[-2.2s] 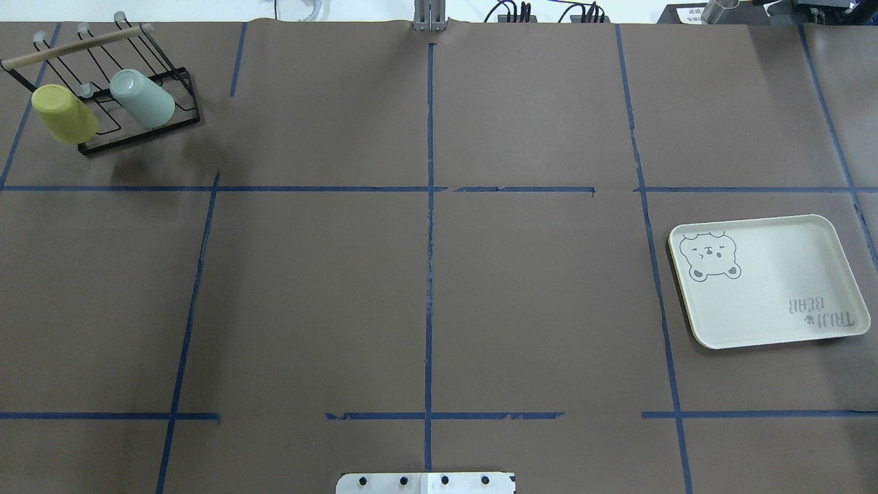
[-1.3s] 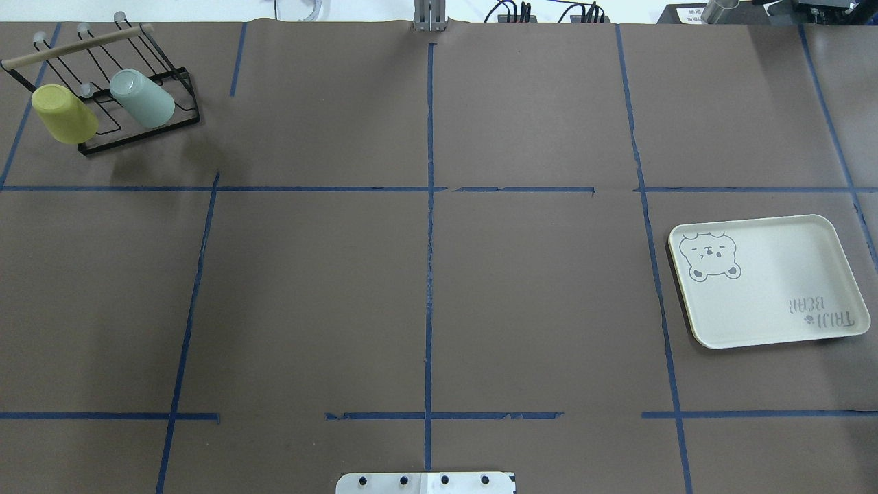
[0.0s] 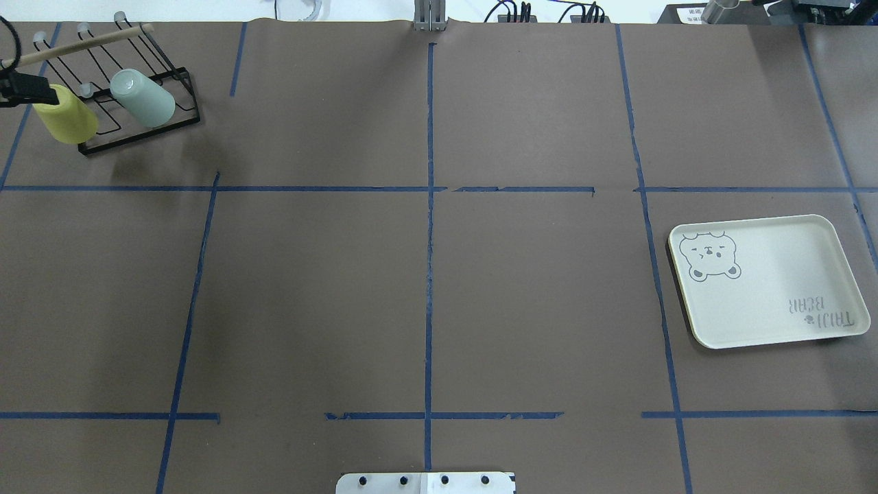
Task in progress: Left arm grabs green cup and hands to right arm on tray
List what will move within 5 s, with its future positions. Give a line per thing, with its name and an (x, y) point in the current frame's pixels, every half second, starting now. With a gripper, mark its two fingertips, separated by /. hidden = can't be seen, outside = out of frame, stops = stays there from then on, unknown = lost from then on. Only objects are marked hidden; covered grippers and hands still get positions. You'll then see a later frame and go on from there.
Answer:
robot's left gripper: (2, 107)/(61, 96) (53, 84)/(110, 71) (75, 76)/(131, 63) (91, 82)/(144, 70) (100, 84)/(152, 73) (107, 87)/(157, 77) (113, 91)/(162, 81) (114, 93)/(164, 83) (115, 93)/(164, 83) (120, 90)/(167, 81) (124, 89)/(167, 80)

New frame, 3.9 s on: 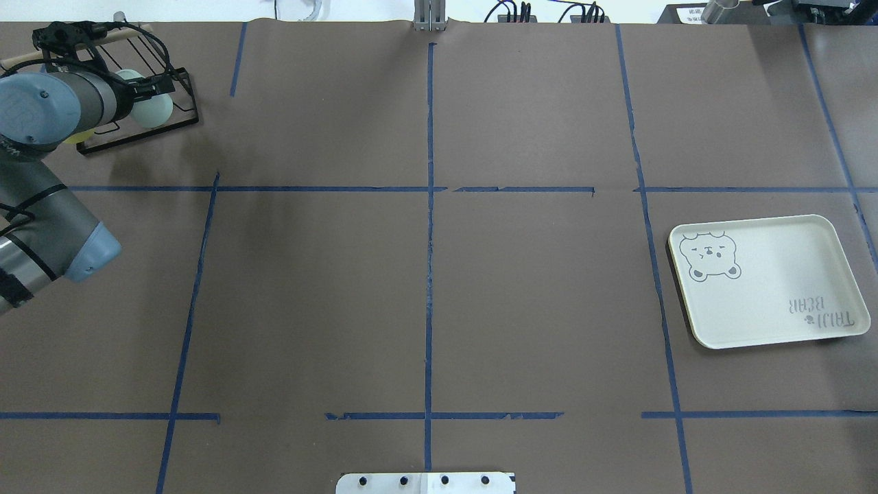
pale green cup: (141, 99) (145, 98) (148, 98) (147, 99) (147, 99) (145, 96) (143, 92) (116, 75) (95, 44) (92, 26) (154, 69)
robot's left gripper: (114, 94)/(163, 84) (119, 91)/(167, 82) (123, 89)/(167, 80) (123, 88)/(165, 81) (121, 89)/(164, 82) (125, 86)/(161, 80) (122, 78)/(157, 73) (91, 62)/(129, 57) (50, 12)/(91, 5) (62, 9)/outside (141, 65)/(169, 42)

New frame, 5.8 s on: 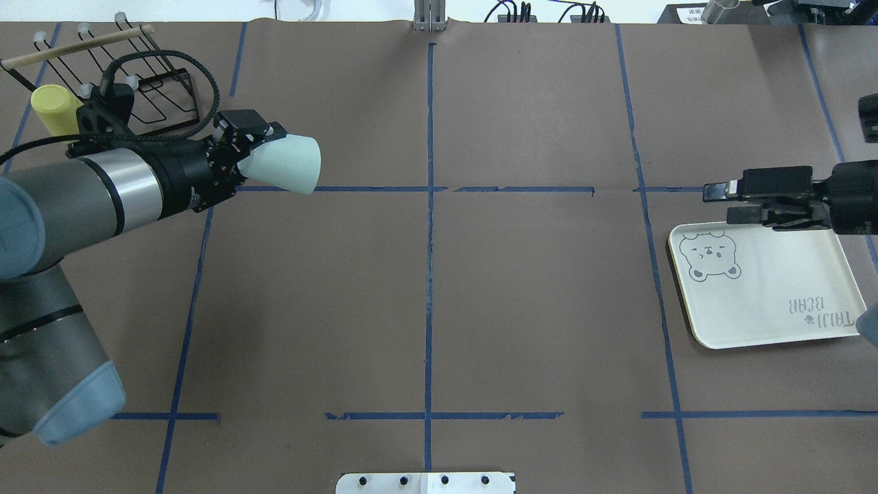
pale green cup: (280, 163) (349, 233) (387, 286) (404, 304) (409, 313) stops
robot's left gripper: (258, 159)/(275, 128) (334, 226)/(344, 194) (374, 272)/(380, 243) (398, 293)/(402, 266) (403, 301)/(408, 275) stops
robot's right gripper: (702, 194)/(724, 215) (621, 228)/(626, 252) (568, 303)/(558, 323) (535, 322)/(523, 341) (483, 305)/(481, 326) (447, 285)/(450, 309) (430, 278)/(437, 303) (421, 282)/(428, 304) (410, 292)/(416, 308) stops

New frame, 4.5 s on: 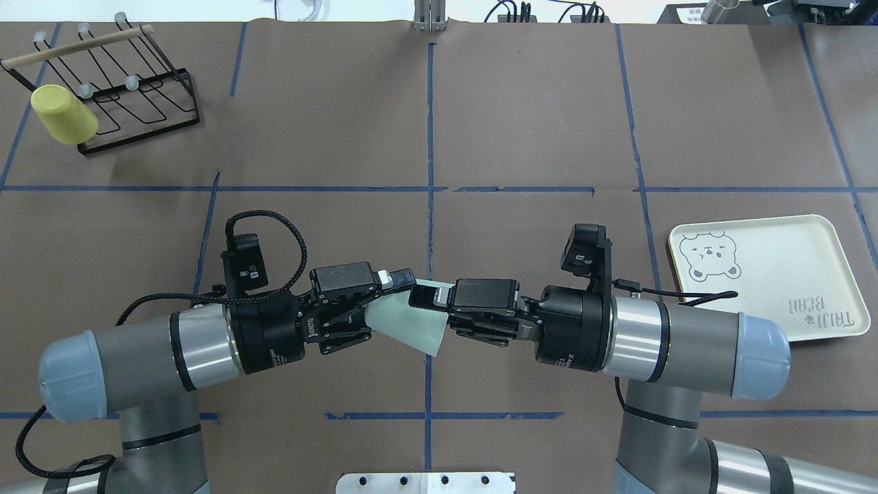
pale green cup: (410, 314) (410, 314) (410, 315) (411, 316) (412, 320) (420, 317) (441, 289) (466, 261) (541, 239) (648, 218) (773, 203)
robot's left gripper: (404, 304)/(409, 278) (405, 304)/(409, 278) (405, 304)/(410, 277) (405, 303)/(410, 277) (396, 302)/(402, 264) (388, 273)/(392, 233) (360, 215)/(370, 173) (289, 185)/(319, 151) (140, 167)/(183, 149) outside/(4, 174) outside
robot's right gripper: (409, 295)/(413, 307) (409, 295)/(414, 308) (409, 299)/(411, 305) (409, 302)/(410, 304) (408, 307)/(409, 309) (408, 319)/(409, 320) (411, 311)/(411, 312) (450, 252)/(452, 253) (502, 235)/(504, 235) (618, 218)/(621, 218) (746, 203)/(748, 203)

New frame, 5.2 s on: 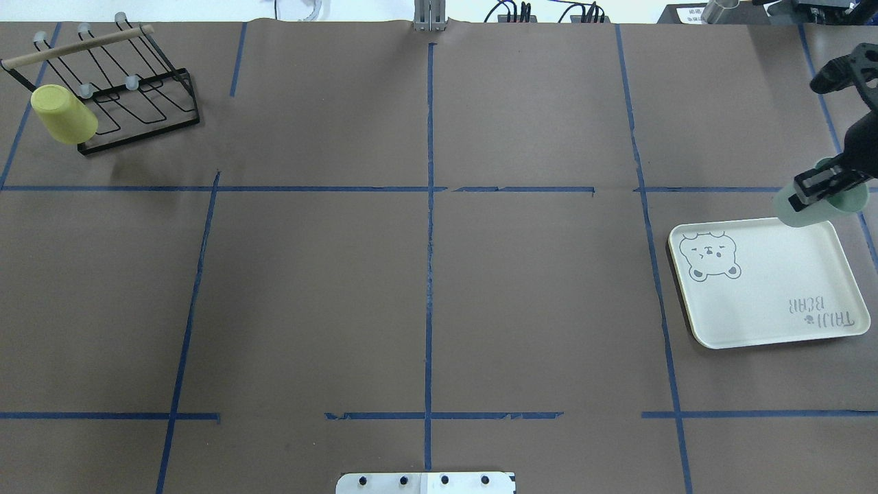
pale green cup: (820, 200) (839, 217) (810, 238) (792, 253) (782, 262) stops
robot's right gripper: (791, 207)/(793, 206) (826, 225)/(828, 224) (779, 241)/(782, 240) (766, 261)/(769, 260) (759, 271)/(761, 270) (754, 272)/(758, 271) (735, 270)/(776, 258) (778, 258)/(831, 244) outside outside outside

